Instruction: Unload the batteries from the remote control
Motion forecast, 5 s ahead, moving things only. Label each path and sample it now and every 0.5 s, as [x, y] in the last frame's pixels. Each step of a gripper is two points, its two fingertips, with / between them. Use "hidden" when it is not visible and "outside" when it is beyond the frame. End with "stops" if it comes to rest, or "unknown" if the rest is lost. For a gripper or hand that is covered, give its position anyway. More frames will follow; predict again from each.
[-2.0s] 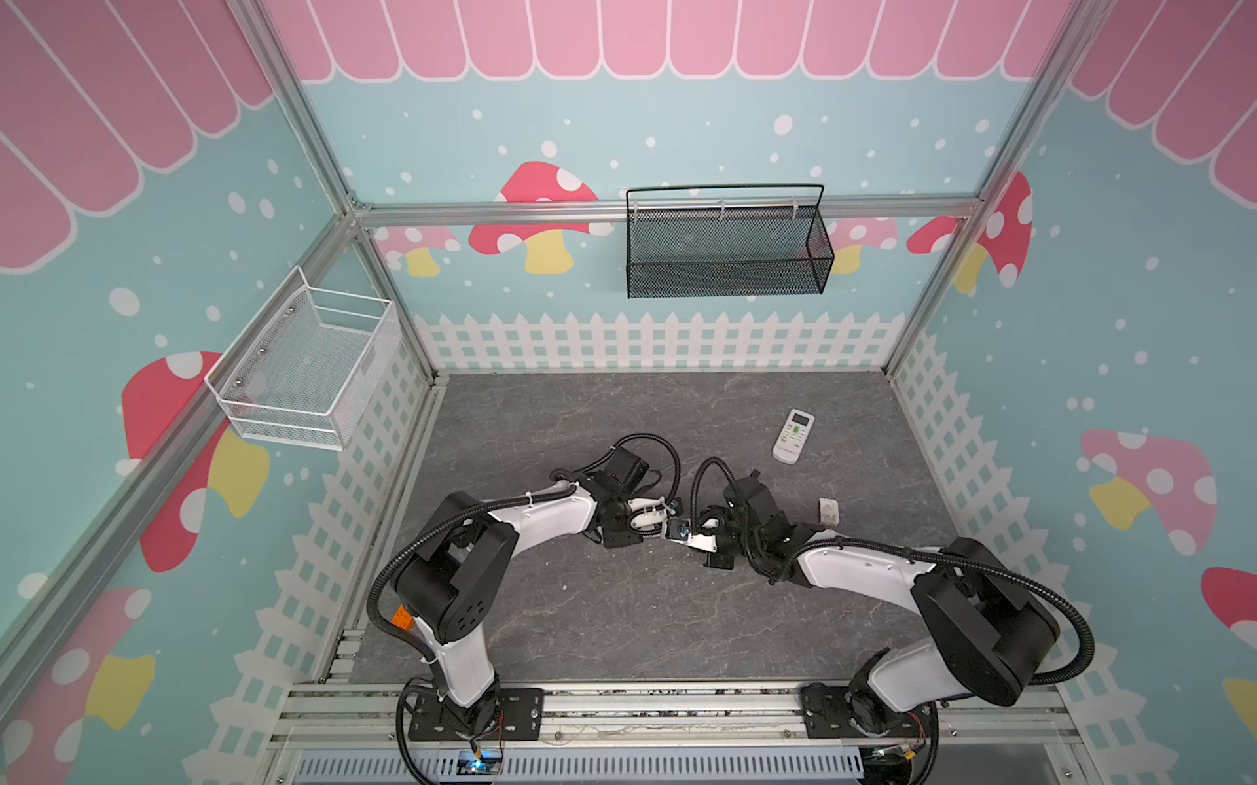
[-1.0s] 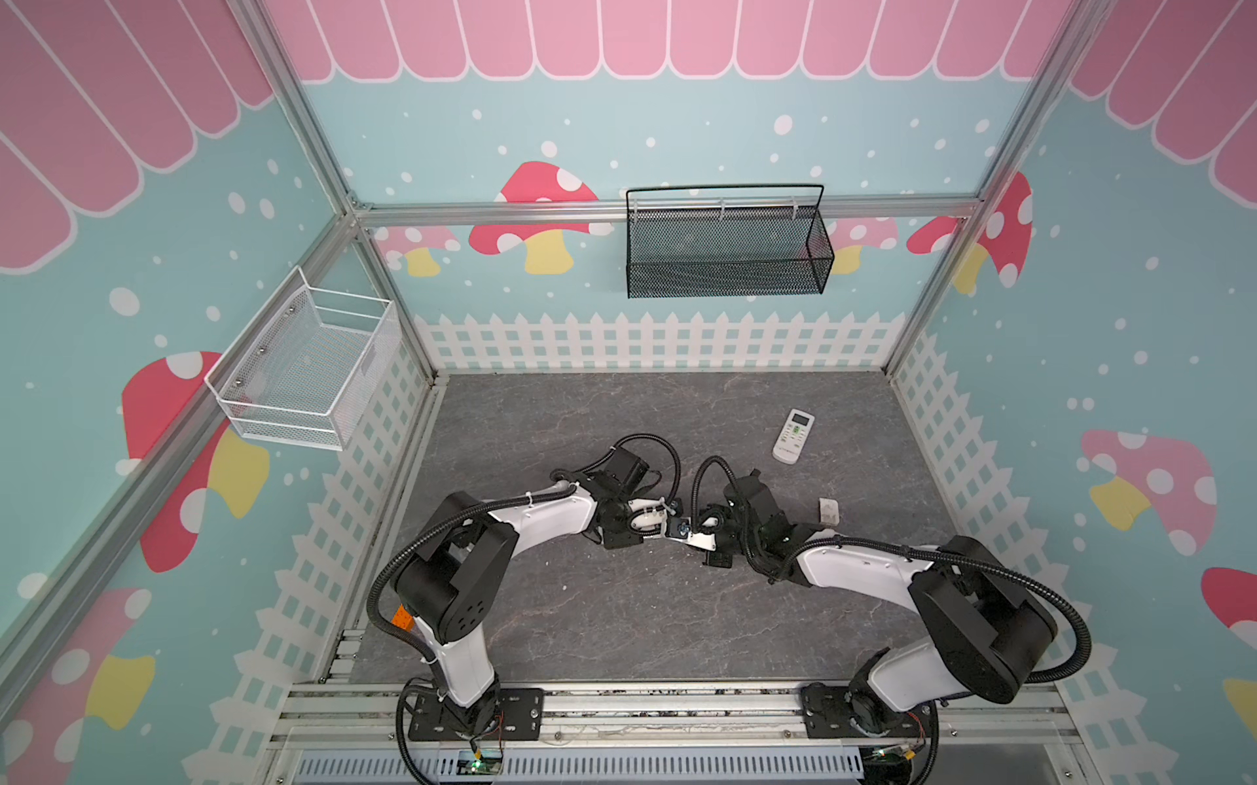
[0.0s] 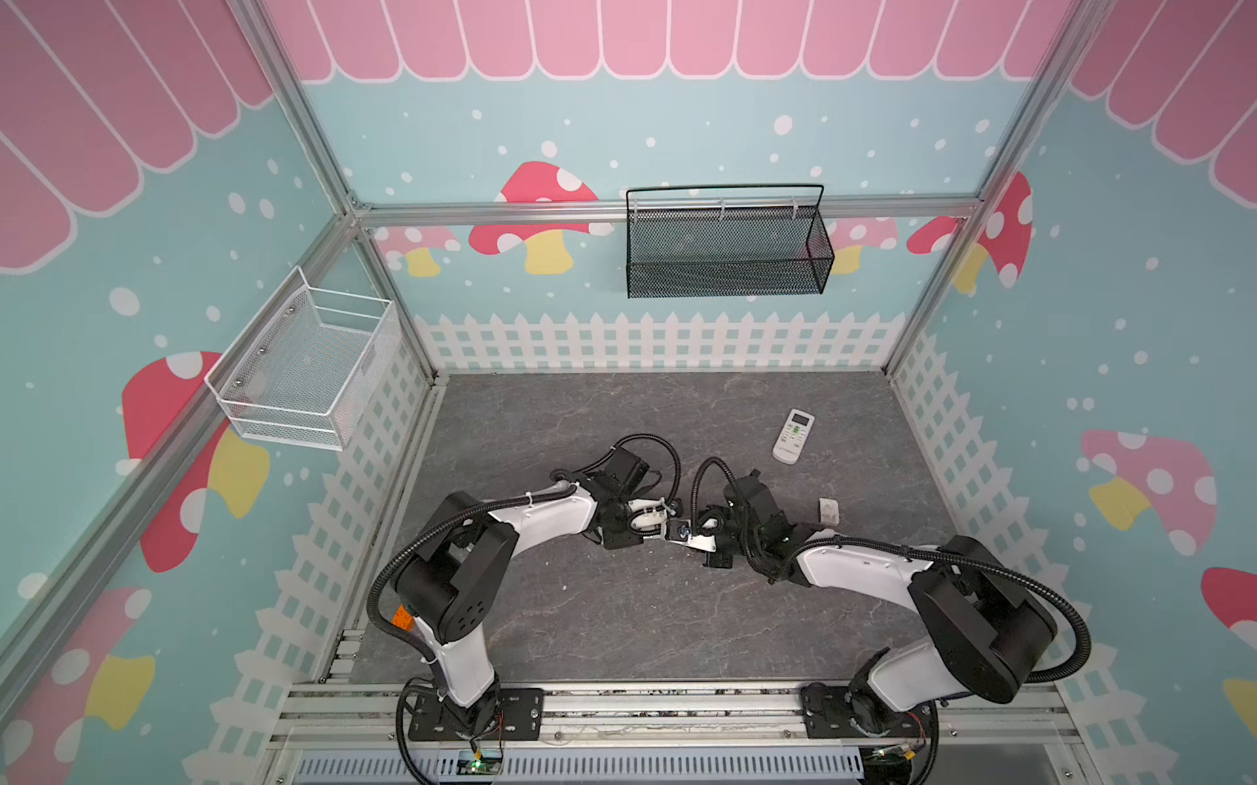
white remote control: [654, 528] [654, 528] [654, 527] [654, 526] [655, 525] [656, 524] [658, 509] [662, 485] hidden [709, 544] [715, 547]
clear-handled screwdriver: hidden hidden hidden hidden hidden hidden hidden [713, 544] [746, 519] [768, 535] [778, 549]
robot's left gripper: [634, 515]/[636, 540] [634, 515]/[637, 540] [632, 513]/[635, 538] [634, 511]/[637, 536] [635, 510]/[638, 534] [634, 507]/[638, 532] [628, 488]/[632, 512] [624, 448]/[630, 470] [674, 465]/[693, 485] [701, 531]/[724, 544] [699, 535]/[731, 547]
robot's right gripper: [678, 540]/[679, 531] [678, 541]/[679, 532] [675, 540]/[676, 531] [677, 538]/[678, 529] [678, 536]/[679, 528] [680, 534]/[682, 525] [683, 538]/[684, 530] [691, 522]/[695, 513] [743, 514]/[751, 511] [762, 537]/[770, 536] [777, 552]/[785, 553]

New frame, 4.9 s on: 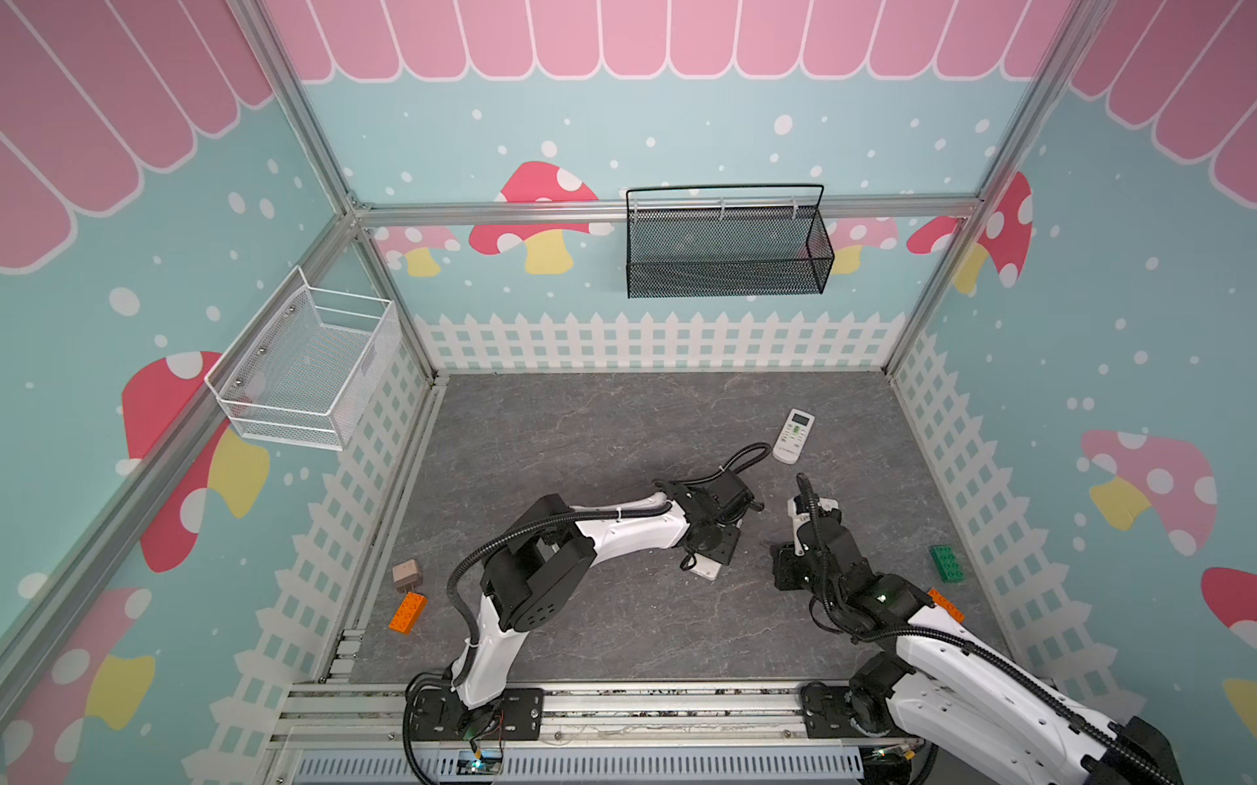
clear-handled screwdriver: [778, 549] hidden [727, 520] hidden hidden hidden hidden hidden hidden hidden hidden
robot's left gripper: [704, 538]/[729, 548] [687, 505]/[731, 521] [661, 445]/[677, 486] [693, 494]/[676, 536] [689, 517]/[671, 551] [684, 523]/[670, 551] stops
robot's right gripper: [773, 549]/[781, 549] [760, 540]/[768, 540] [721, 516]/[728, 515] [709, 525]/[714, 521] [719, 540]/[722, 532] [710, 553]/[712, 544] [706, 552]/[707, 543] stops

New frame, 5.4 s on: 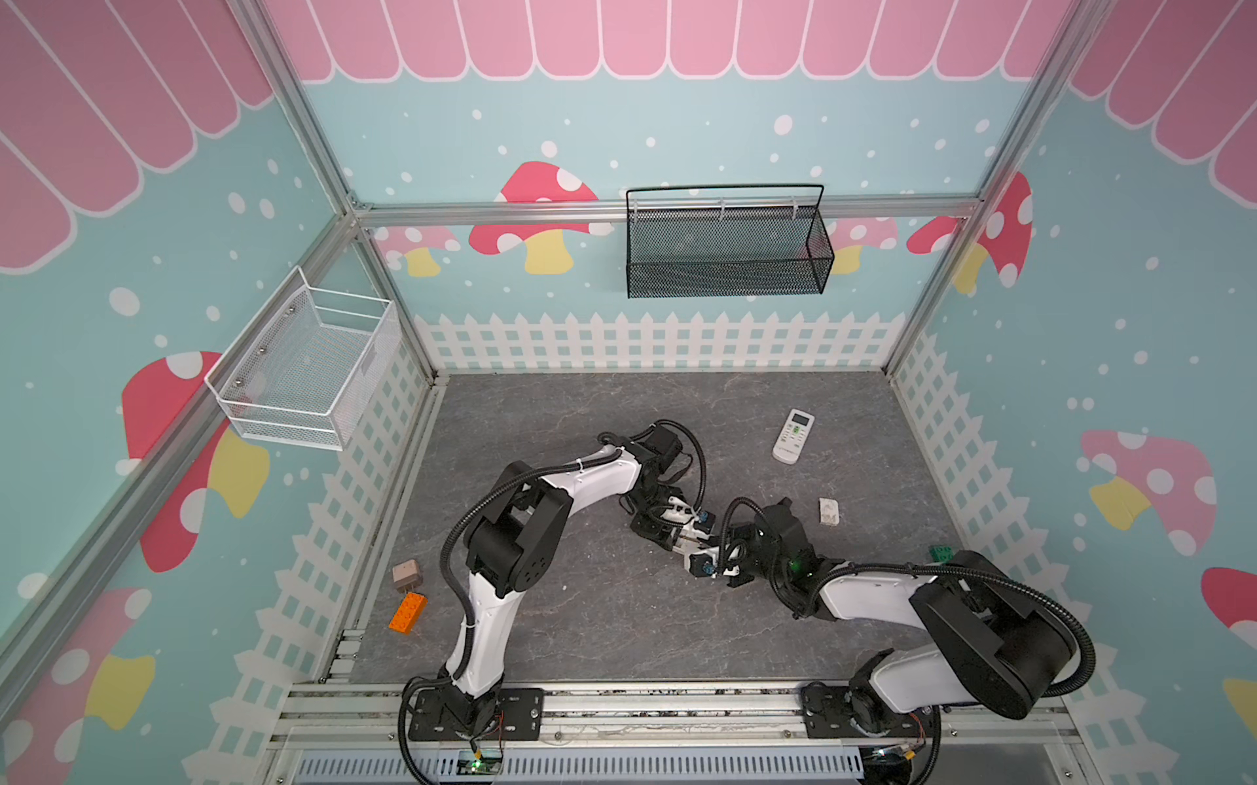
clear-handled screwdriver: hidden hidden hidden hidden hidden [752, 509] [761, 501] [770, 497] [778, 508] [792, 525] [804, 539]
robot's left gripper: [681, 527]/[671, 548] [683, 526]/[671, 550] [684, 512]/[668, 547] [658, 494]/[647, 532] [606, 459]/[605, 496] [589, 453]/[589, 489] [593, 458]/[590, 494] [661, 444]/[651, 485] [703, 521]/[686, 560] [711, 535]/[695, 567] [715, 531]/[699, 565]
robot's right gripper: [699, 547]/[699, 539] [698, 547]/[699, 539] [694, 540]/[695, 532] [712, 513]/[716, 504] [738, 507]/[744, 501] [743, 512]/[750, 507] [749, 512]/[756, 508] [767, 495]/[774, 493] [775, 502]/[782, 501] [789, 526]/[795, 527] [803, 540]/[808, 543]

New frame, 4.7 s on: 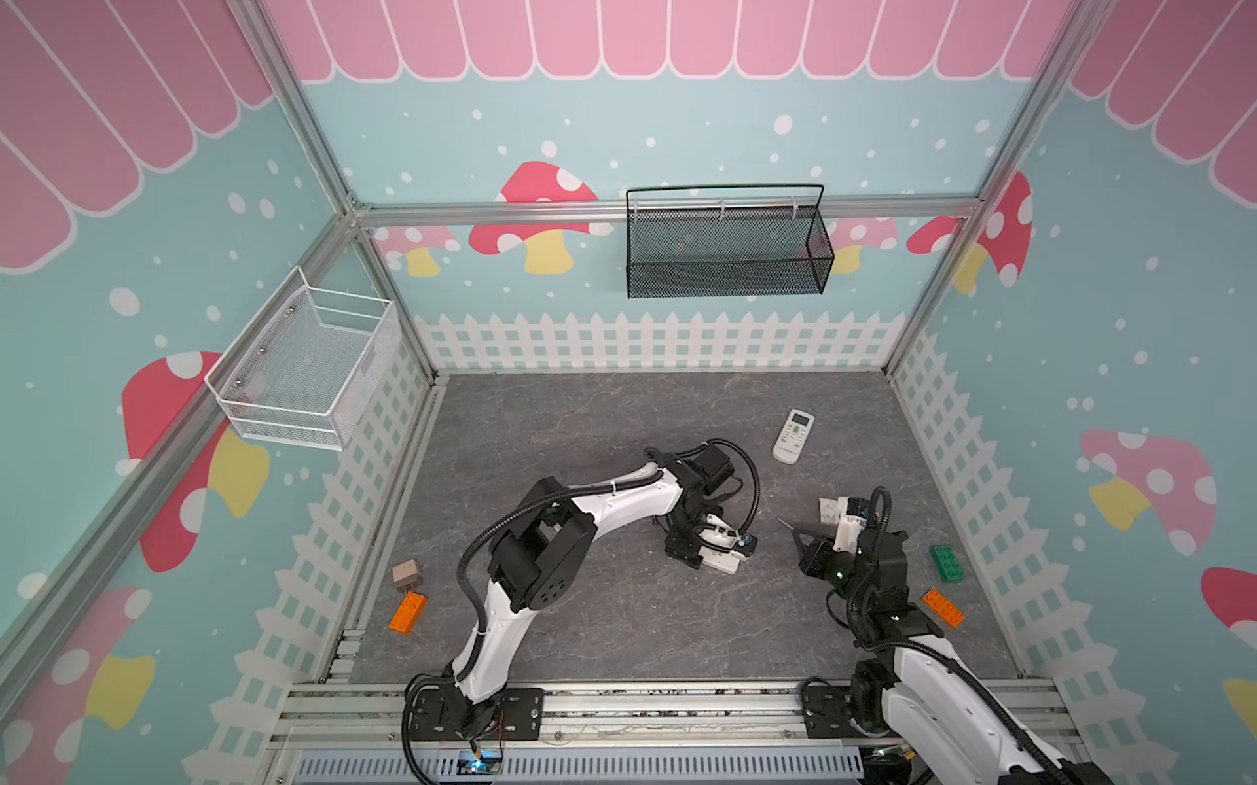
white remote control: [705, 548] [705, 548] [707, 547] [711, 536] [666, 506] [577, 471] [542, 462] stops
clear-handled screwdriver: [799, 534] [807, 542] [771, 565] [747, 571] stops
robot's left gripper: [711, 535]/[696, 567] [715, 531]/[700, 563] [713, 536]/[702, 560] [718, 528]/[709, 551] [677, 436]/[683, 462] [552, 435]/[573, 447] [529, 448]/[552, 453] [532, 458]/[555, 461] [524, 454]/[565, 458] [528, 425]/[574, 430] [558, 383]/[598, 406]
robot's right gripper: [795, 531]/[801, 533] [805, 537]/[812, 541] [802, 540]/[818, 552] [802, 513]/[825, 526] [800, 466]/[833, 476] [782, 429]/[822, 440] [774, 433]/[812, 443] [775, 446]/[813, 457] [779, 447]/[816, 458] [780, 436]/[809, 444] [781, 438]/[804, 443]

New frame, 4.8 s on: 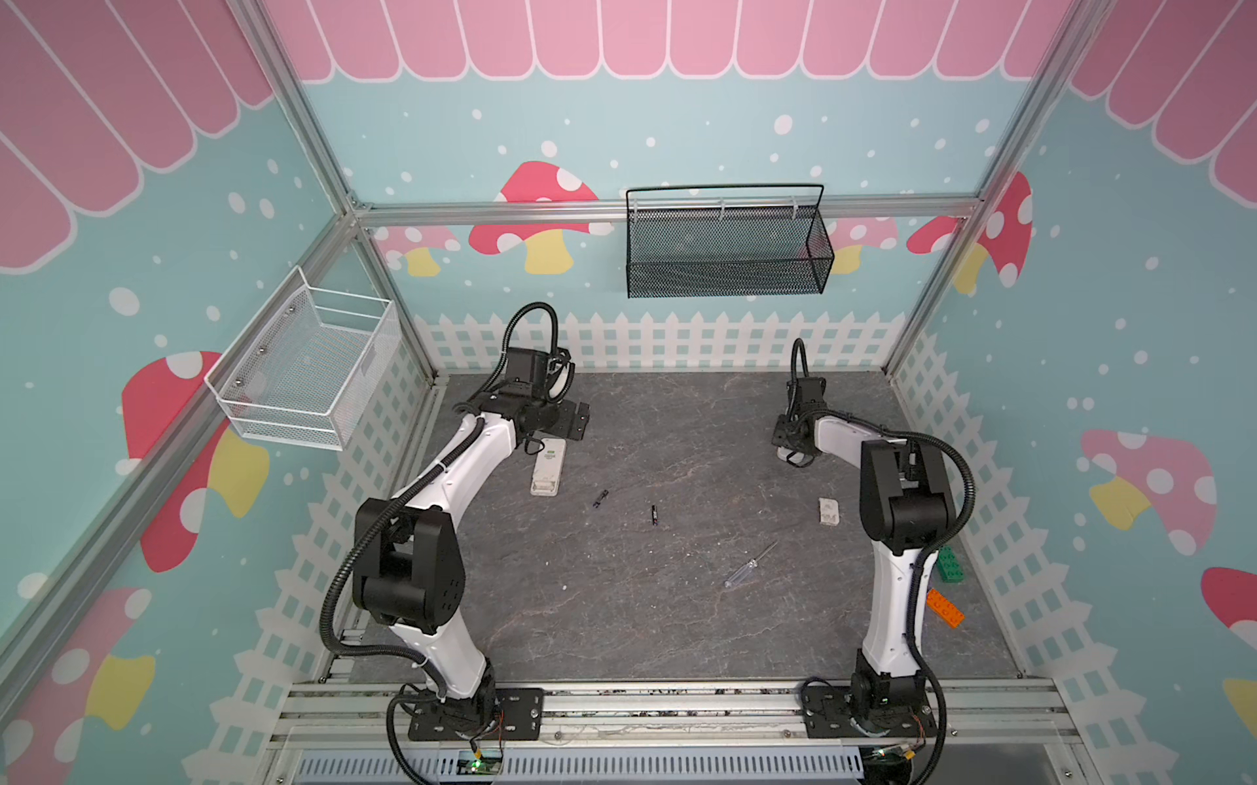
white remote control with green buttons: [793, 436] [786, 443] [771, 437] [748, 442] [721, 475] [713, 481] [714, 488] [700, 470] [681, 462] [693, 485] [705, 481]
white battery cover: hidden hidden hidden hidden hidden hidden hidden hidden [709, 466] [721, 485] [733, 479]
robot's left gripper: [542, 405]/[586, 418] [617, 352]/[642, 399] [658, 369]/[656, 428] [678, 398]/[655, 453] [703, 427]/[672, 466] [706, 460]/[686, 481] [702, 473]/[693, 481] [692, 467]/[685, 475] [656, 456]/[659, 461] [681, 488]/[685, 489] [693, 482]/[697, 483]
robot's right gripper: [782, 436]/[805, 442] [774, 451]/[798, 455] [764, 443]/[787, 436] [747, 464]/[761, 444] [725, 496]/[729, 472] [718, 502]/[720, 478] [717, 506]/[718, 482] [731, 509]/[740, 473] [750, 491]/[774, 466] [741, 505]/[758, 500] [733, 494]/[746, 493]

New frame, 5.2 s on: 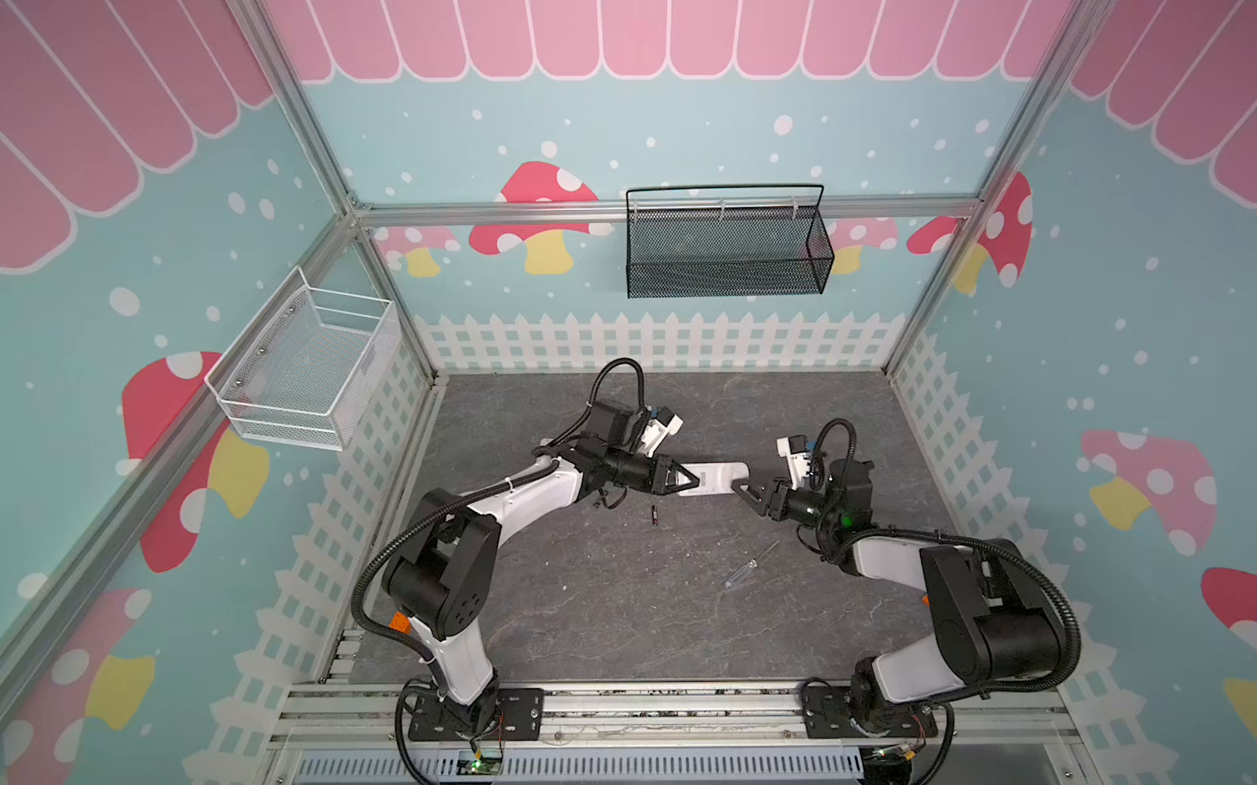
white remote control with green buttons: [711, 479] [711, 479] [710, 480] [707, 482] [699, 489] [663, 525] [657, 546] stops
white battery cover: [738, 477] [738, 477] [738, 478] [737, 481] [760, 471] [809, 466] hidden hidden [809, 481] stops
robot's left gripper: [693, 483]/[697, 483] [693, 483]/[696, 483] [692, 485]/[696, 485] [693, 487]/[697, 488] [689, 493]/[694, 493] [646, 530]/[650, 530] [645, 553]/[649, 553] [639, 553]/[647, 552] [619, 553]/[643, 552] [612, 519]/[650, 530] [582, 483]/[623, 498]
robot's right gripper: [733, 484]/[743, 483] [734, 480]/[740, 480] [737, 481]/[741, 481] [736, 484]/[738, 484] [760, 476]/[762, 475] [809, 468]/[813, 469] [825, 477]/[829, 477] [813, 477]/[830, 479] [786, 512]/[806, 514] [762, 559]/[785, 563] [757, 578]/[782, 585]

